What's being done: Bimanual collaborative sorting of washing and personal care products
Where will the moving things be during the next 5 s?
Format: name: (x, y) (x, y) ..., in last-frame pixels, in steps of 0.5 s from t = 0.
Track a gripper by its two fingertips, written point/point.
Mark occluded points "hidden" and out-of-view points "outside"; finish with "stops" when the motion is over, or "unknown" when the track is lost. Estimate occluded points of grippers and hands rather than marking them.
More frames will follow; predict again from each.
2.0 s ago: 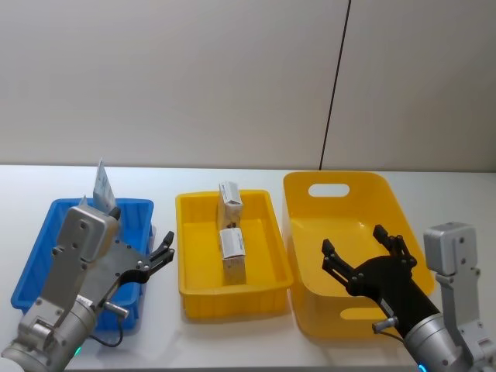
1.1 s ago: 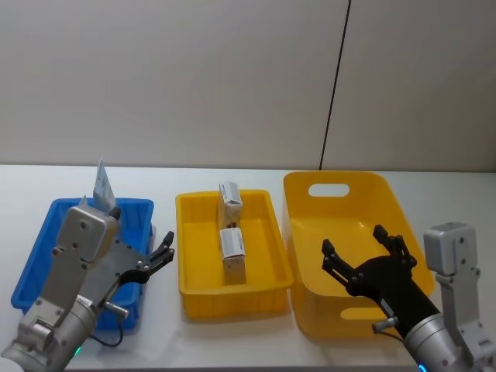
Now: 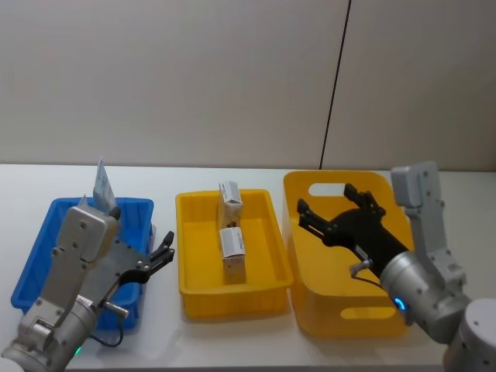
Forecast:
small white carton: (233, 256) (233, 256) (233, 256) (233, 256) (233, 256) (233, 256) (233, 256) (231, 255) (227, 253) (234, 245) (241, 230)
shallow yellow tray: (233, 253) (233, 253) (233, 253) (233, 253) (233, 253) (233, 253) (233, 253) (233, 253) (234, 254) (239, 254) (243, 254)
deep yellow basket with handles: (354, 253) (354, 253) (354, 253) (354, 253) (354, 253) (354, 253) (355, 254) (356, 255) (357, 255) (362, 254) (366, 253)
robot's right gripper: (299, 202)/(344, 187) (271, 194)/(316, 181) (252, 196)/(297, 186) (234, 206)/(279, 199) (222, 218)/(267, 210) (220, 228)/(264, 219) (213, 237)/(256, 227) (208, 242)/(241, 234) (214, 247)/(228, 243) (228, 244)/(231, 243) (235, 209)/(237, 208)

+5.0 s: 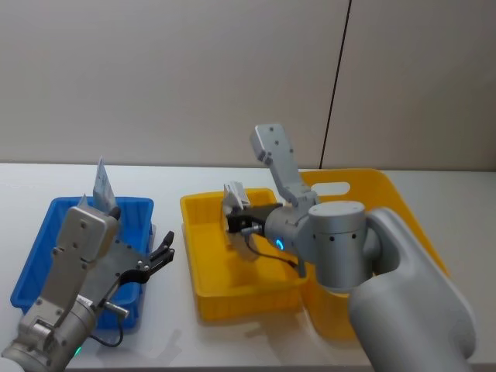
small white carton: (241, 230) (251, 173) (295, 133) (342, 156) (331, 245) (323, 269) stops
robot's right gripper: (235, 209)/(237, 208) (247, 156)/(248, 156) (294, 116)/(296, 115) (345, 128)/(349, 128) (359, 147)/(388, 144) (353, 150)/(408, 144) (353, 147)/(408, 140) (353, 147)/(408, 140) (349, 153)/(404, 145) (338, 174)/(391, 164) (330, 197)/(381, 186)

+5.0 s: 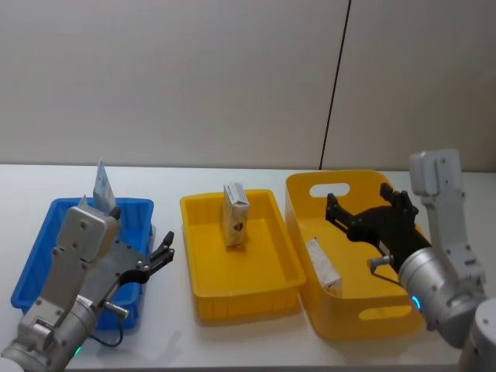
blue and white tube: (86, 250) (86, 250) (86, 250) (86, 250) (86, 250) (86, 250) (86, 250) (86, 250) (86, 249) (90, 247) (92, 232)
robot's left gripper: (120, 211)/(170, 236) (120, 211)/(170, 236) (120, 211)/(170, 236) (120, 211)/(170, 236) (107, 208)/(159, 230) (76, 205)/(129, 220) (51, 211)/(106, 219) (52, 226)/(104, 230) (66, 233)/(111, 235) (82, 233)/(104, 234) (83, 216)/(97, 218)
robot's right gripper: (330, 197)/(381, 186) (325, 223)/(376, 210) (324, 243)/(374, 228) stops

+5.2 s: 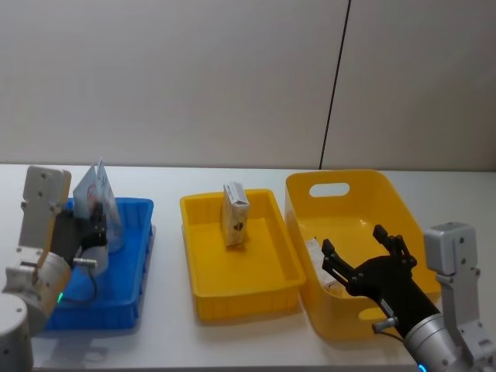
blue and white tube: (91, 222) (108, 189) (135, 164) (177, 161) (200, 163) (212, 164) stops
robot's left gripper: (85, 202)/(98, 205) (100, 162)/(113, 165) (135, 143)/(146, 148) (184, 144)/(195, 149) (207, 146)/(217, 152) (214, 146)/(224, 152) stops
robot's right gripper: (325, 243)/(375, 228) (325, 243)/(375, 228) (325, 243)/(375, 228) (325, 243)/(375, 228) (318, 246)/(367, 228) (287, 254)/(332, 228) (261, 245)/(302, 214) (242, 225)/(282, 192) (220, 212)/(257, 179) (206, 203)/(235, 176) (205, 194)/(220, 181)

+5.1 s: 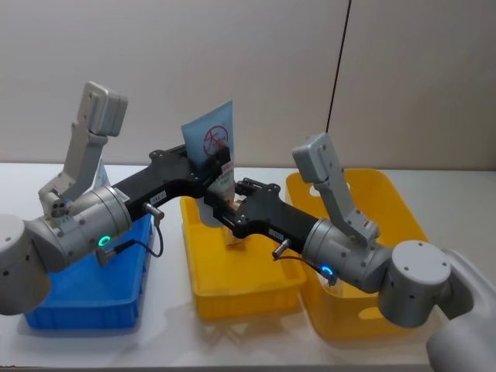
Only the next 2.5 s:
blue and white tube: (212, 164) (217, 166) (248, 160) (300, 155) (357, 160) (378, 246)
robot's left gripper: (215, 146)/(227, 153) (208, 140)/(239, 158) (203, 138)/(242, 161) stops
robot's right gripper: (205, 193)/(219, 181) (212, 188)/(219, 182) (244, 178)/(251, 174) (296, 172)/(303, 169) (345, 174)/(360, 170) (389, 182)/(431, 176)

